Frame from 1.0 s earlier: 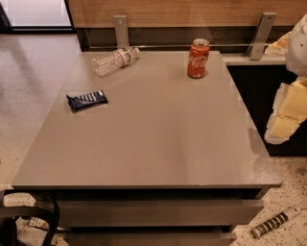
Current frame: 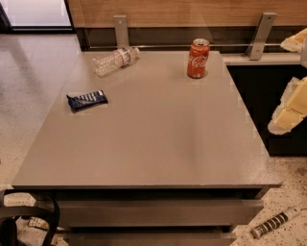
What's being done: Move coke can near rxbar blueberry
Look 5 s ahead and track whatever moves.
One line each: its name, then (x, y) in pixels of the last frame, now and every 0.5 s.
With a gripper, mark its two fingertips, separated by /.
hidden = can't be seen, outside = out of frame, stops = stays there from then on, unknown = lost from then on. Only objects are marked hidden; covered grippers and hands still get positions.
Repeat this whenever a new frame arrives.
robot gripper: (272, 131)/(282, 45) (258, 124)/(287, 49) (234, 103)/(276, 45) (223, 76)/(277, 25) (218, 65)/(274, 19) (214, 62)/(266, 23) (205, 58)/(251, 30) (198, 58)/(240, 34) (190, 59)/(229, 38) (186, 63)/(223, 45) (186, 62)/(213, 49)

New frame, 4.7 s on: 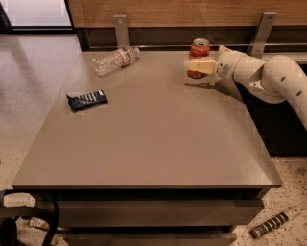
red coke can: (198, 59) (199, 58) (198, 57) (197, 57) (193, 56) (185, 58) (170, 65) (149, 75) (133, 80) (124, 83) (122, 86)
robot gripper: (185, 65)/(221, 47) (187, 60)/(210, 49) (187, 58)/(204, 50) (186, 57)/(202, 49) (183, 57)/(199, 48) (175, 59)/(191, 49) (159, 68)/(176, 56) (138, 79)/(154, 65) (122, 86)/(138, 68) (113, 89)/(129, 70) (110, 92)/(127, 74)

